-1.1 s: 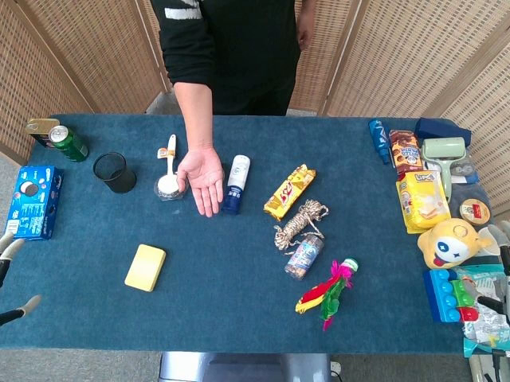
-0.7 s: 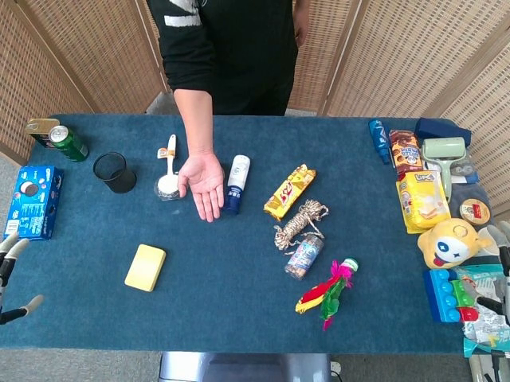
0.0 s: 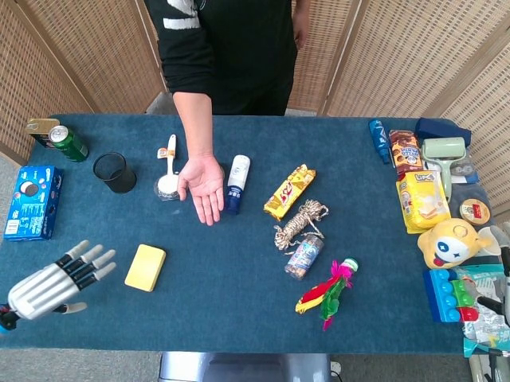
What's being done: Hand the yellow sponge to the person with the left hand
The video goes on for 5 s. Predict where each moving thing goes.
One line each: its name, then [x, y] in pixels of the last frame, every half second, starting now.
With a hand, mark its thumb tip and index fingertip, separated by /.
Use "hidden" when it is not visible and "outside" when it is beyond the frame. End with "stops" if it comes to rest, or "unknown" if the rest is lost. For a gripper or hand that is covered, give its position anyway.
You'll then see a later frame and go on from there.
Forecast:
yellow sponge: [145, 267] [145, 268] [145, 268] [146, 267] [148, 268] [139, 273] [141, 238] [163, 199] [186, 185] [194, 188] [192, 184]
left robot hand: [85, 306]/[115, 265] [103, 291]/[140, 265] [119, 279]/[154, 260] [133, 282]/[164, 270] [141, 286]/[171, 279] [134, 288]/[152, 291] [138, 257]/[157, 258] [163, 219]/[183, 218] [184, 213]/[221, 180] [185, 227]/[218, 191] [113, 243]/[110, 184]
right robot hand: [465, 281]/[492, 228] [466, 279]/[495, 226] [467, 277]/[499, 225] [471, 277]/[504, 224] stops
human hand on the left: [182, 200]/[202, 222] [184, 199]/[203, 221] [183, 199]/[201, 222] [186, 200]/[204, 223] [186, 200]/[203, 223] [185, 201]/[201, 224] [180, 203]/[197, 227] [175, 201]/[190, 229] [177, 201]/[195, 229] [179, 201]/[199, 228] [174, 201]/[197, 224]

